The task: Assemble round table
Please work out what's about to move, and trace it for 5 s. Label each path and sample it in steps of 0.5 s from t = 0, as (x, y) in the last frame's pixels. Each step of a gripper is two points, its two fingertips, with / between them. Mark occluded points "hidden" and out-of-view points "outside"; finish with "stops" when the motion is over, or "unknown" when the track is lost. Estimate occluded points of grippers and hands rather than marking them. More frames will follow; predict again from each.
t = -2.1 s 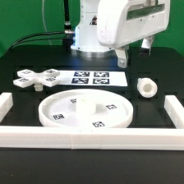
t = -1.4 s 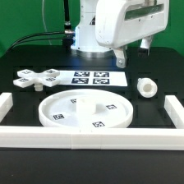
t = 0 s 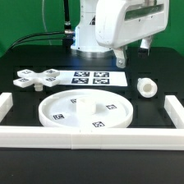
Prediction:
gripper: (125, 66)/(141, 58) (125, 66)/(141, 58) (94, 78)/(109, 69) (87, 85)/(102, 75) (76, 110)/(92, 98) (76, 111)/(92, 98) (82, 106)/(85, 104) (84, 104)/(84, 104) (83, 101)/(88, 97) (75, 114)/(90, 102) (75, 118)/(91, 105)

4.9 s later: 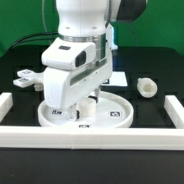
white round tabletop: (86, 112) (86, 112) (94, 112) (115, 113) (124, 113) stops
gripper: (75, 118)/(91, 105) (78, 116)/(88, 108) (87, 116)/(97, 108) (111, 117)/(120, 109) (117, 116)/(126, 108) (113, 115)/(127, 103) (124, 90)/(144, 82) (133, 87)/(155, 81) (132, 84)/(161, 82) (135, 83)/(164, 84) (133, 83)/(161, 84)

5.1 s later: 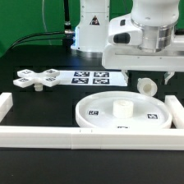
white cylindrical table leg: (147, 87) (147, 87) (147, 87) hidden hidden hidden (146, 69) (149, 65) (150, 60) (144, 60) (138, 68)
gripper: (132, 82)/(160, 83) (132, 83)/(160, 82) (132, 81)/(159, 80) (133, 89)/(160, 88) (135, 91)/(156, 90) (137, 90)/(154, 89) (137, 70)/(155, 68) (138, 70)/(157, 67) (141, 63)/(160, 60) (131, 60)/(152, 58) (126, 65)/(148, 64)

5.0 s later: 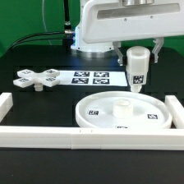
white cylindrical table leg: (138, 68) (132, 74) (129, 77) (126, 80) (125, 84) (125, 88) stops
gripper: (126, 65)/(148, 64) (122, 67)/(143, 66) (118, 69)/(139, 68) (116, 72)/(136, 71) (116, 78)/(136, 77) (116, 81)/(136, 80) (109, 78)/(141, 76) (107, 68)/(141, 67) (107, 73)/(140, 71) (112, 74)/(144, 69) (109, 79)/(140, 75)

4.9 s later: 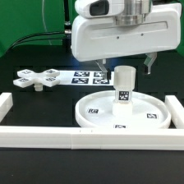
gripper: (110, 79)/(142, 74) (110, 81)/(135, 77) (114, 80)/(133, 77) (114, 80)/(135, 79) (117, 79)/(134, 81) (119, 78)/(133, 82) (124, 78)/(126, 82) (130, 79)/(127, 84) (128, 77)/(134, 84) (119, 79)/(143, 81) (115, 81)/(146, 78)

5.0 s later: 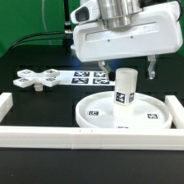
gripper: (115, 81)/(146, 78) (113, 82)/(146, 77) (114, 83)/(142, 76) (122, 85)/(139, 77) (128, 88)/(129, 79) (126, 89)/(120, 79) (123, 88)/(120, 81) (120, 88)/(121, 81) (116, 88)/(127, 82) (113, 87)/(131, 83) (116, 87)/(136, 86)

